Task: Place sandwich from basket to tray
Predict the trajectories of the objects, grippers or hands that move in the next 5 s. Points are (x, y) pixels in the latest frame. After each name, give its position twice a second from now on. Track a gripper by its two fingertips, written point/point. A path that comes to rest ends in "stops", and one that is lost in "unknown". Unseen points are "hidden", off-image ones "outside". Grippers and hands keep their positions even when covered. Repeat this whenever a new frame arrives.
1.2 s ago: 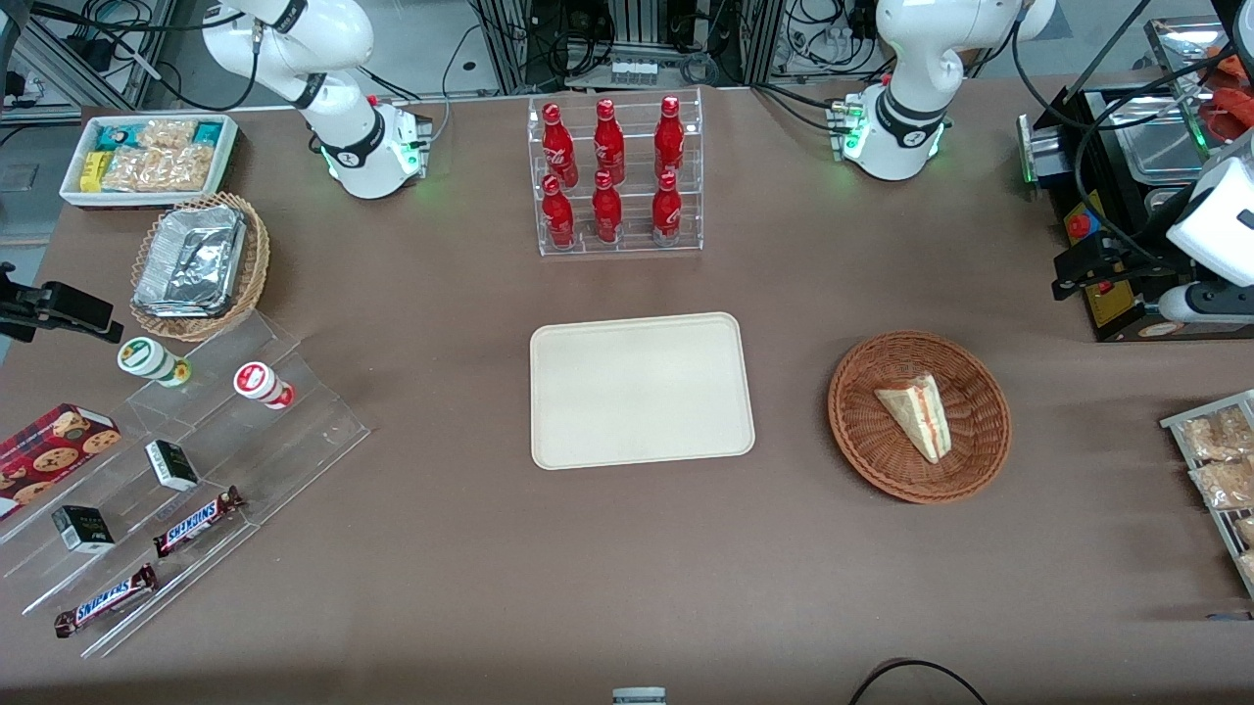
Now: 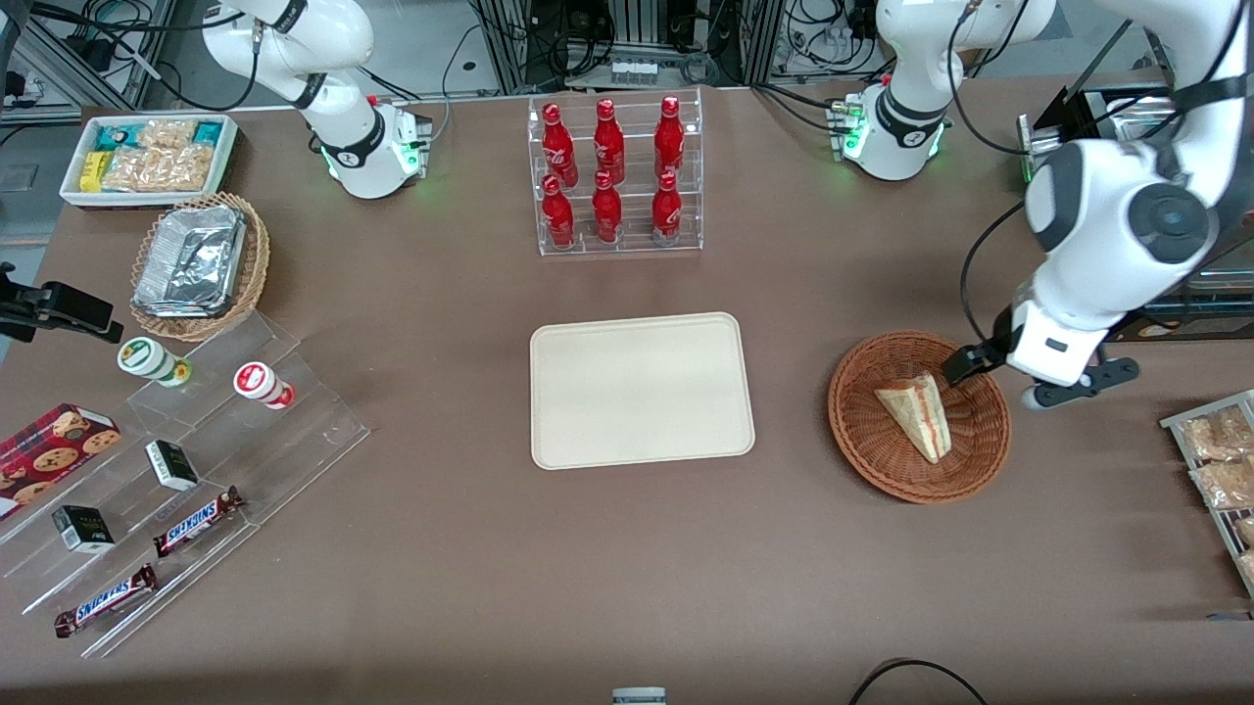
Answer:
triangular sandwich: (917, 415) (917, 415) (917, 415) (917, 417) (925, 415) (911, 396) (771, 397) (656, 396) (631, 391) stops
gripper: (953, 381)/(1010, 361) (908, 395)/(953, 369) (899, 396)/(945, 371) (895, 404)/(934, 383) (921, 397)/(936, 390) (906, 368)/(917, 363) (745, 368)/(756, 366) (645, 371)/(655, 370) (628, 369)/(637, 369) (627, 370)/(645, 370) (604, 371)/(659, 368)

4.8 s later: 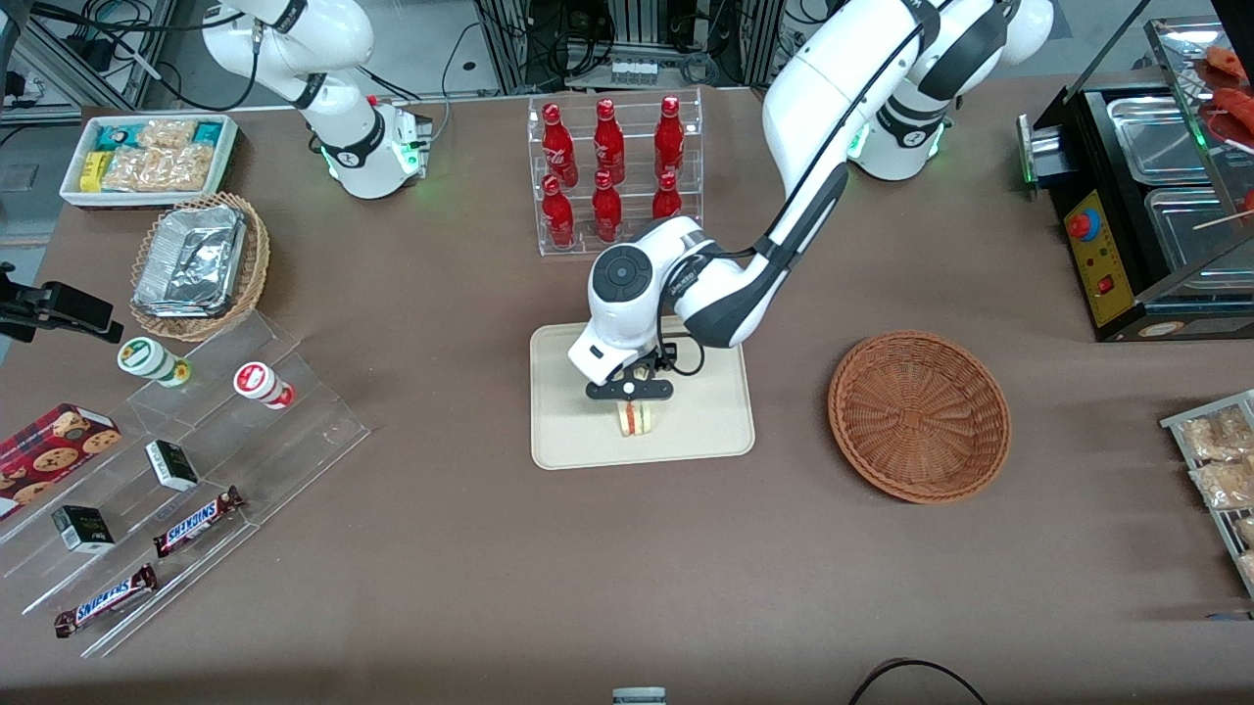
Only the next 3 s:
gripper: (615, 372)/(653, 371) (640, 366)/(701, 358) (789, 342)/(862, 324) (944, 301)/(1025, 289) (1059, 277)/(1141, 273) (1049, 293)/(1132, 291) (1060, 284)/(1145, 284)

